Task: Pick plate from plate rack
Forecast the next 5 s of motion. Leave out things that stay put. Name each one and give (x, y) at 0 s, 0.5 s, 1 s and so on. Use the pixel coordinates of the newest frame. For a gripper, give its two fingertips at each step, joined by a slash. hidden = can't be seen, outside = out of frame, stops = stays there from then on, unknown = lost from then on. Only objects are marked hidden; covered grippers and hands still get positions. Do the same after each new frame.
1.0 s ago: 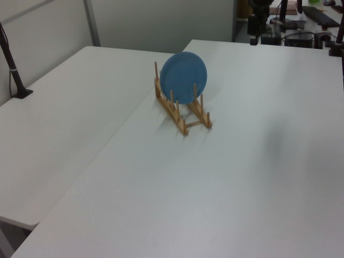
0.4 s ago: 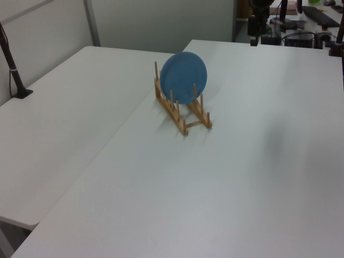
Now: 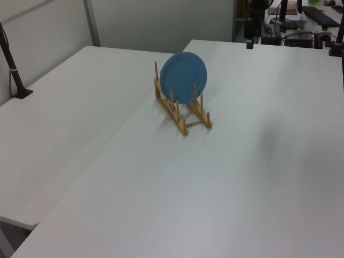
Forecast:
blue plate: (183, 78) (183, 78) (183, 78) (183, 78) (177, 78) (176, 77) (175, 72) (178, 60) (188, 67) (221, 92) (256, 113)
gripper: (258, 37)/(251, 48) (223, 41)/(217, 53) (202, 46)/(198, 57) (193, 53)/(190, 62) (191, 57)/(190, 59) (191, 57)/(191, 58) (190, 52)/(189, 53) (191, 40)/(191, 41) (201, 47)/(201, 47) (222, 71)/(222, 72) (246, 95)/(246, 95)

